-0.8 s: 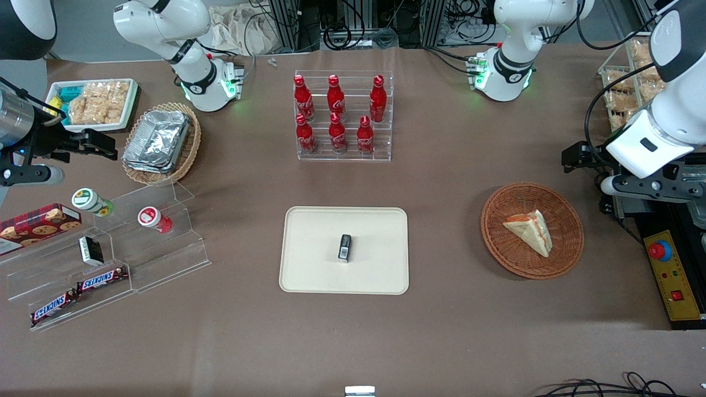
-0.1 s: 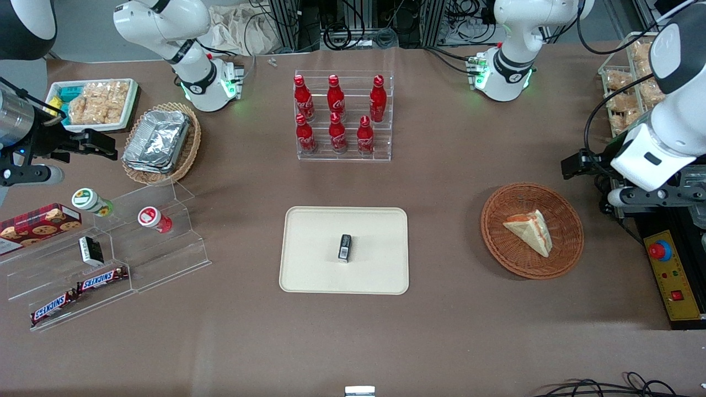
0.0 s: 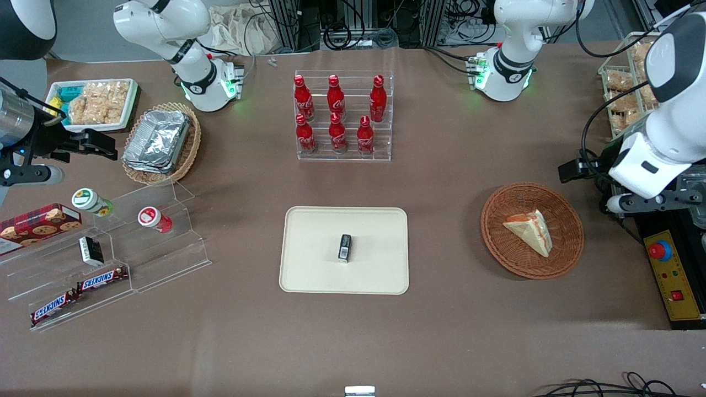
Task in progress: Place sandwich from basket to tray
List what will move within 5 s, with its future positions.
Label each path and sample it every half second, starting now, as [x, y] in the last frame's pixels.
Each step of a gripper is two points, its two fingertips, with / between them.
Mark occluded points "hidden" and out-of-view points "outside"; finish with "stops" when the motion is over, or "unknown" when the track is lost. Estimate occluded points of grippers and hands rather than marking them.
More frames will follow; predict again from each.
wrapped triangular sandwich: [531, 232] [531, 232] [531, 232] [531, 232] [531, 232] [531, 232] [531, 232] [531, 232] [536, 235] [538, 229] [488, 221]
gripper: [563, 186]/[604, 182] [550, 206]/[585, 197] [539, 222]/[566, 206] [531, 225]/[553, 207] [532, 226]/[553, 207] [530, 231]/[549, 211] [530, 237]/[545, 216] [533, 235]/[538, 227] [538, 236]/[541, 231] [547, 232]/[551, 227] [490, 216]/[496, 212]

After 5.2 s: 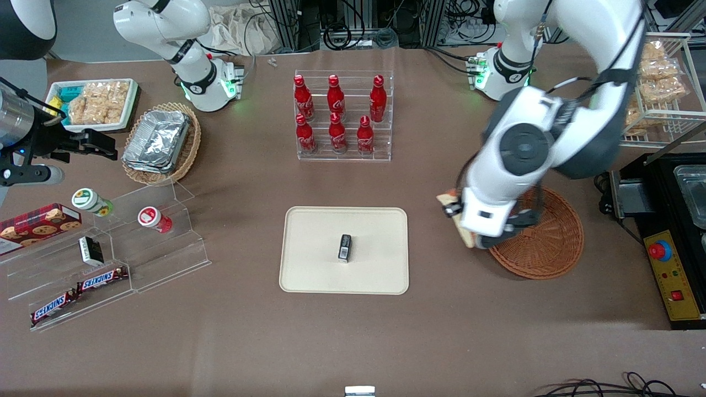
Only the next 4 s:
wrapped triangular sandwich: [464, 218] [398, 238] [390, 248] stops
gripper: [462, 214]/[468, 211] [401, 237]/[407, 236] [390, 248]/[396, 247] [386, 250]/[395, 250] [377, 259]/[406, 256] [425, 256]/[461, 245] [488, 234]/[528, 224] [554, 199]/[597, 196] [566, 182]/[611, 182]

